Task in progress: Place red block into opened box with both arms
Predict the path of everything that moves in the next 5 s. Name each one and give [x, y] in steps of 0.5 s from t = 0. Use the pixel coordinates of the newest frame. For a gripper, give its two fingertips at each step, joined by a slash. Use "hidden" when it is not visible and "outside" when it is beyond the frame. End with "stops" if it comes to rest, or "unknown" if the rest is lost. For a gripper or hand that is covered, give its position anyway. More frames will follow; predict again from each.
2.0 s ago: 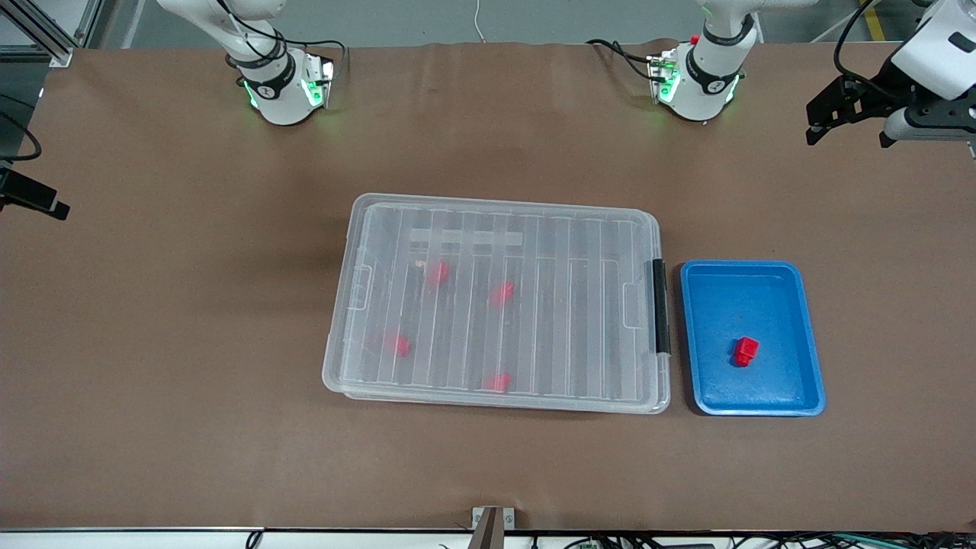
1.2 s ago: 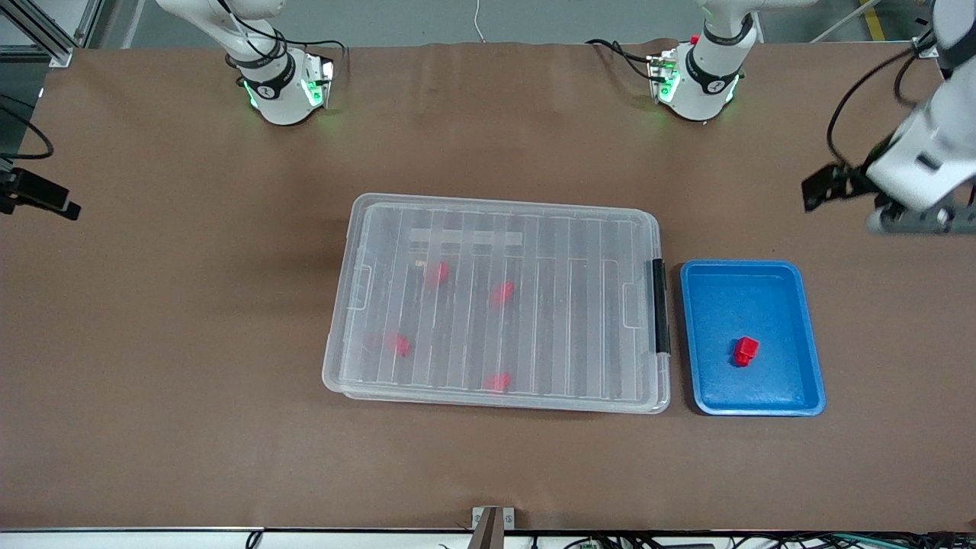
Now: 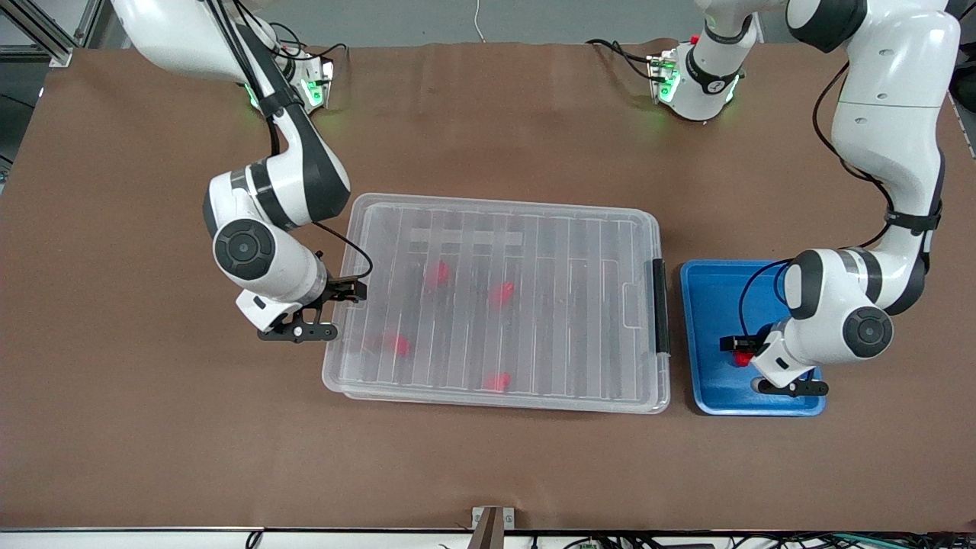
red block: [746, 352] [743, 355] [749, 345] [746, 334] [687, 316] hidden hidden hidden hidden [576, 305] [576, 305]
clear plastic lid: [499, 300] [496, 300] [450, 300] [407, 299] [378, 298] stops
robot's left gripper: [726, 347]/[763, 348] [730, 350]/[747, 351] [748, 353]/[765, 355] [736, 324]/[755, 327] [678, 306]/[698, 307] [597, 290]/[615, 290] [577, 297]/[592, 298] [565, 300]/[585, 302] [568, 307]/[613, 309] [649, 286]/[706, 282] [758, 250]/[828, 250]
robot's right gripper: [307, 298]/[354, 297] [296, 299]/[343, 299] [255, 300]/[302, 299] [210, 301]/[256, 298] [177, 303]/[223, 298] [160, 301]/[209, 295] [32, 254]/[95, 255] outside/[49, 218] [6, 216]/[64, 228] [7, 215]/[65, 227] [3, 201]/[64, 212]

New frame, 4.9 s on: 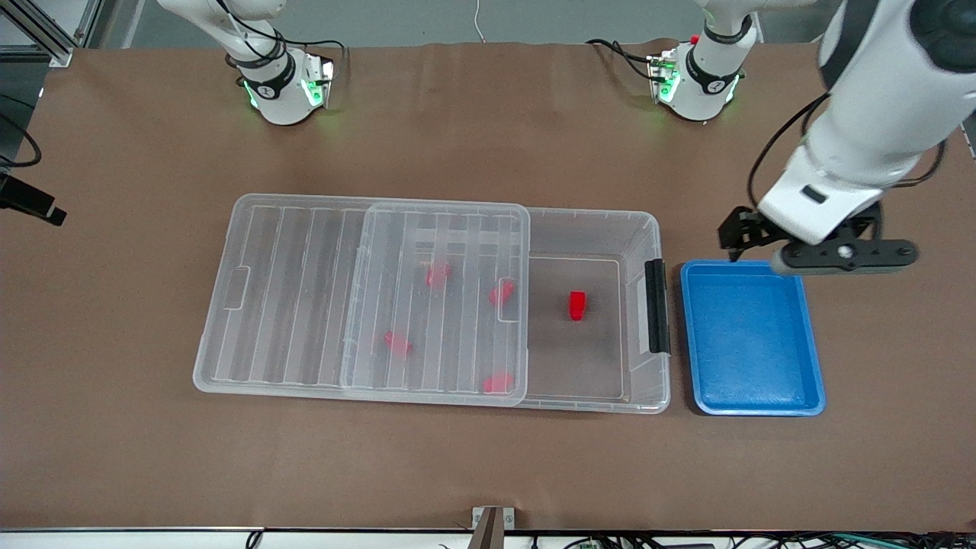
clear plastic lid: [371, 297] [371, 297] [371, 297] [371, 297] [371, 297] [371, 297] [371, 297] [378, 297] [396, 297] [428, 299] [466, 302]
robot's left gripper: [731, 257]/[799, 256] [822, 207]/[897, 208] [840, 161]/[911, 161] [831, 161]/[901, 162] [829, 162]/[898, 163] [831, 162]/[899, 164] stops
robot's right gripper: [2, 208]/[62, 220] [5, 200]/[66, 211] [7, 199]/[68, 209] [8, 198]/[70, 209] [10, 198]/[71, 208] [9, 199]/[71, 208] [104, 255]/[131, 253] [213, 282]/[214, 282] [242, 278]/[242, 278] [274, 276]/[274, 276] [312, 285]/[312, 285]

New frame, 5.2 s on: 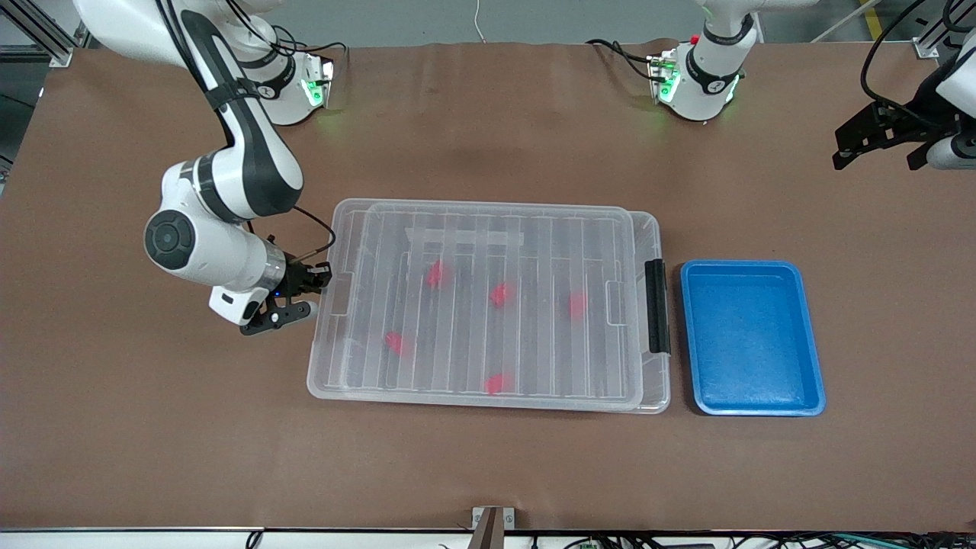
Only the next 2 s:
robot's right gripper: [321, 288]/[322, 288] [301, 287]/[313, 285] [140, 230]/[193, 241] [13, 162]/[72, 178] outside/[57, 188]

